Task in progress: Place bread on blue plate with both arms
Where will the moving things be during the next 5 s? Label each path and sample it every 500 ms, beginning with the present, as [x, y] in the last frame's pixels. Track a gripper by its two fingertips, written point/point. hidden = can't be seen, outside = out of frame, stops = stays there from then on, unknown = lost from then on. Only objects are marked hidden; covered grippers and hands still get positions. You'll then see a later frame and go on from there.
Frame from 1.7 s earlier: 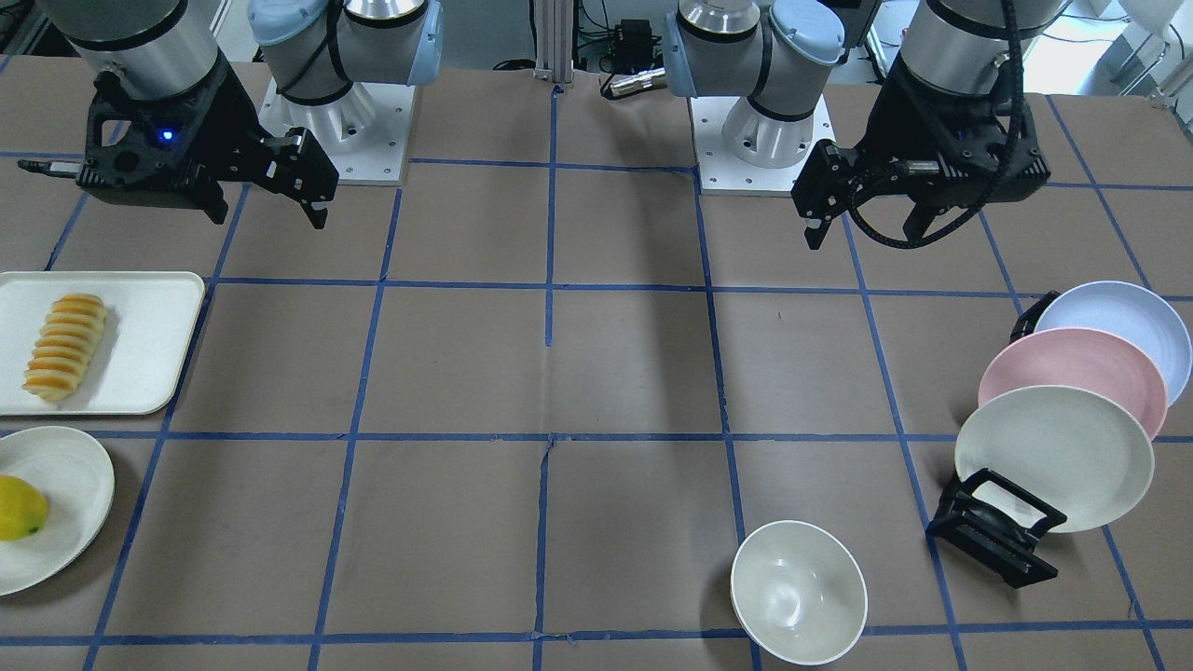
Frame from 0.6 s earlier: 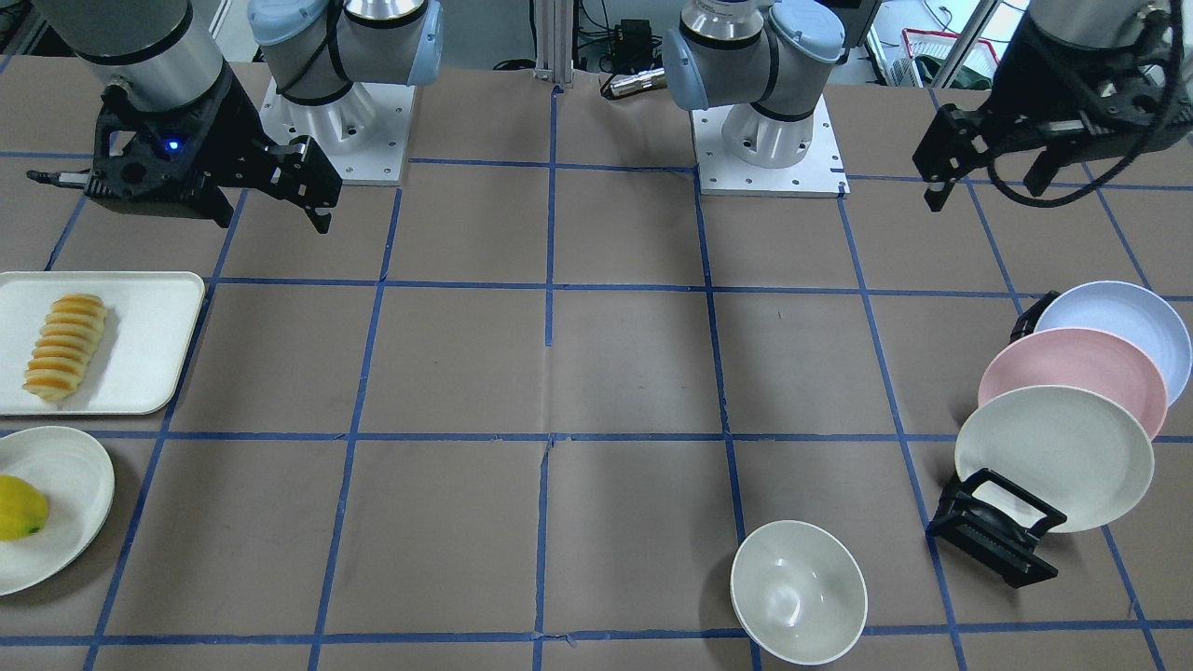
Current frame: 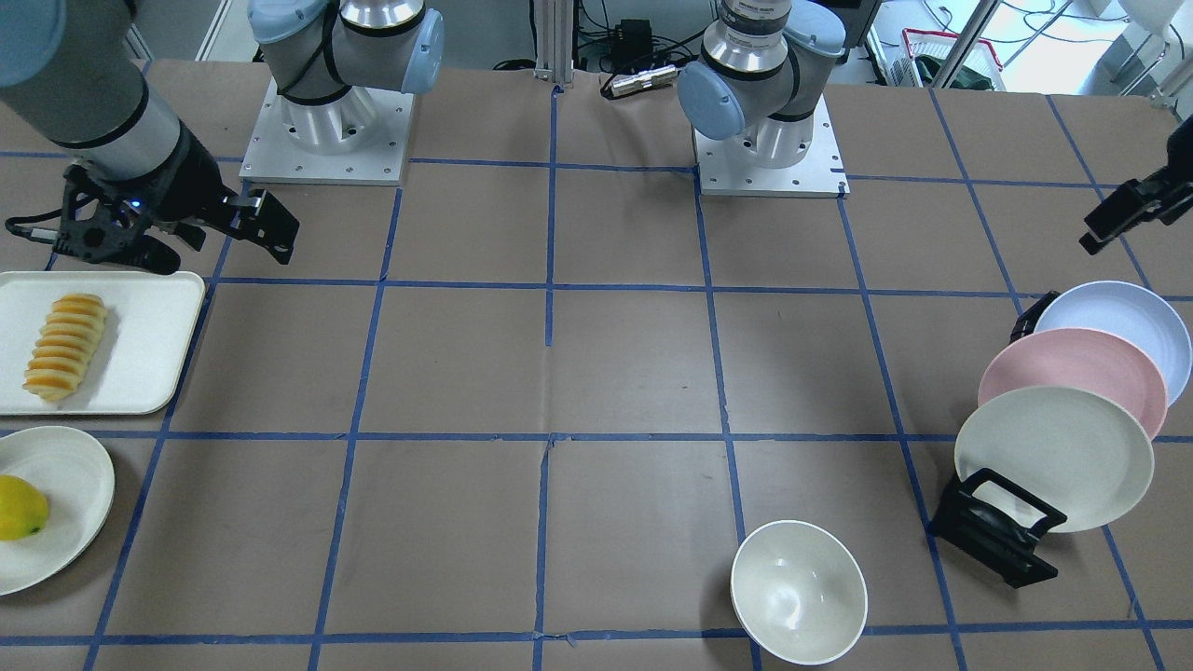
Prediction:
sliced yellow bread loaf: [65, 347] [65, 347] [65, 347] [65, 347] [65, 347] [64, 346] [62, 345] [61, 344] [59, 342] [60, 338] [85, 322]
blue plate: [1111, 347] [1111, 347] [1111, 347] [1111, 347] [1111, 347] [1108, 345] [1105, 344] [1104, 338] [1106, 323] [1106, 305] [1089, 254]
robot's left gripper: [1161, 220]/[1092, 247] outside/[1156, 264] outside/[1162, 286] outside/[1150, 306] [1190, 300]/[1141, 318] [1174, 306]/[1139, 319] [1167, 309]/[1140, 319] [1156, 314]/[1154, 315] [1166, 311]/[1166, 311] [1182, 286]/[1182, 286] [1181, 212]/[1181, 212]
robot's right gripper: [286, 256]/[206, 244] [192, 269]/[108, 251] [118, 284]/[35, 273] [68, 300]/outside [67, 324]/outside [81, 343]/[14, 337] [100, 348]/[37, 343] [108, 351]/[46, 345] [99, 351]/[55, 346] [74, 342]/[62, 341] [87, 322]/[76, 321]

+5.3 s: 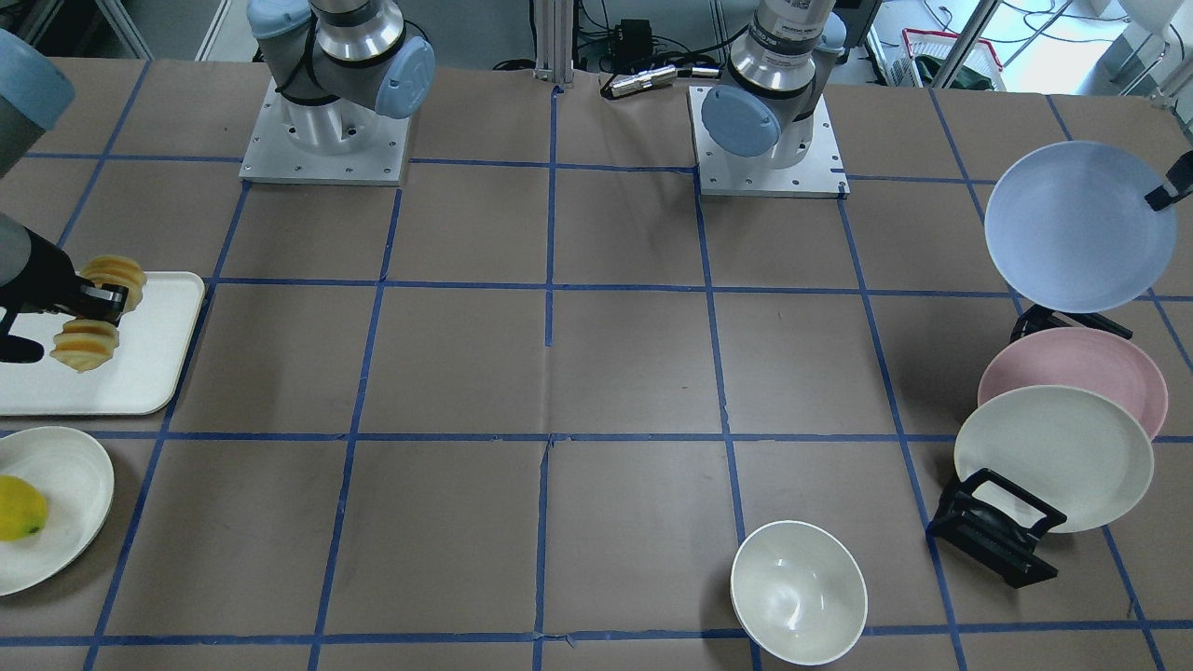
sliced yellow bread loaf: [99, 313] [136, 305] [190, 302] [255, 303] [301, 305] [316, 308] [353, 318] [399, 331] [440, 344] [480, 355] [521, 365]
blue plate: [1079, 226] [940, 279] [804, 317] [671, 345] [581, 362] [558, 363] [550, 372] [547, 385] stops
robot's left gripper: [1153, 207]/[1153, 207] [1027, 275]/[1027, 275] [851, 339]/[851, 339] [721, 370]/[721, 370] [653, 357]/[653, 357] [629, 357]/[629, 357] [624, 376]/[624, 376] [618, 381]/[611, 381] [687, 396]/[632, 395] [811, 350]/[739, 350] [889, 249]/[802, 253]
robot's right gripper: [115, 318]/[105, 317] [151, 309]/[142, 309] [205, 306]/[195, 306] [277, 306]/[268, 306] [319, 306]/[309, 306] [332, 309]/[323, 309] [363, 324]/[354, 324] [416, 334]/[407, 334] [456, 341]/[447, 341] [518, 375]/[509, 374] [550, 375]/[542, 374]

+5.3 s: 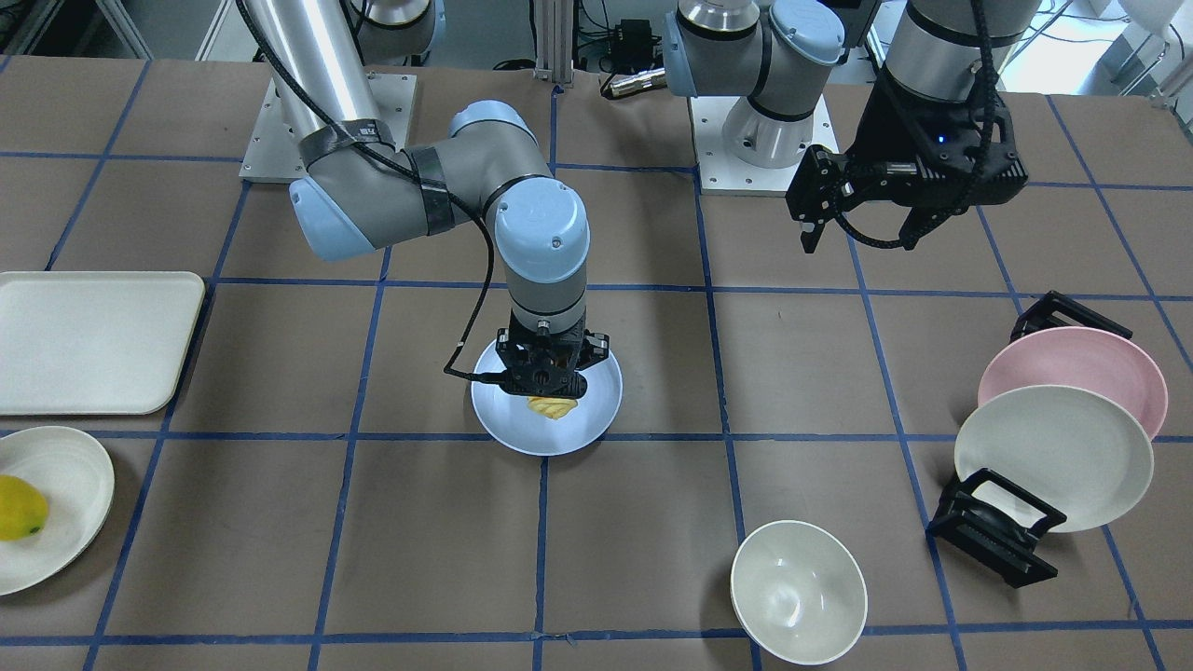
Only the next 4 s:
robot's left gripper: [902, 246]/[812, 249] [911, 240]/[817, 241] [898, 223]/[806, 224] [892, 216]/[802, 218] [893, 218]/[803, 219] [900, 224]/[809, 226] stops
robot's right gripper: [558, 372]/[550, 372] [560, 377]/[549, 376] [578, 377]/[530, 374] [574, 370]/[504, 365] [477, 353]/[397, 351] [353, 301]/[271, 288] [349, 253]/[267, 239] [339, 239]/[256, 223] [340, 222]/[255, 207]

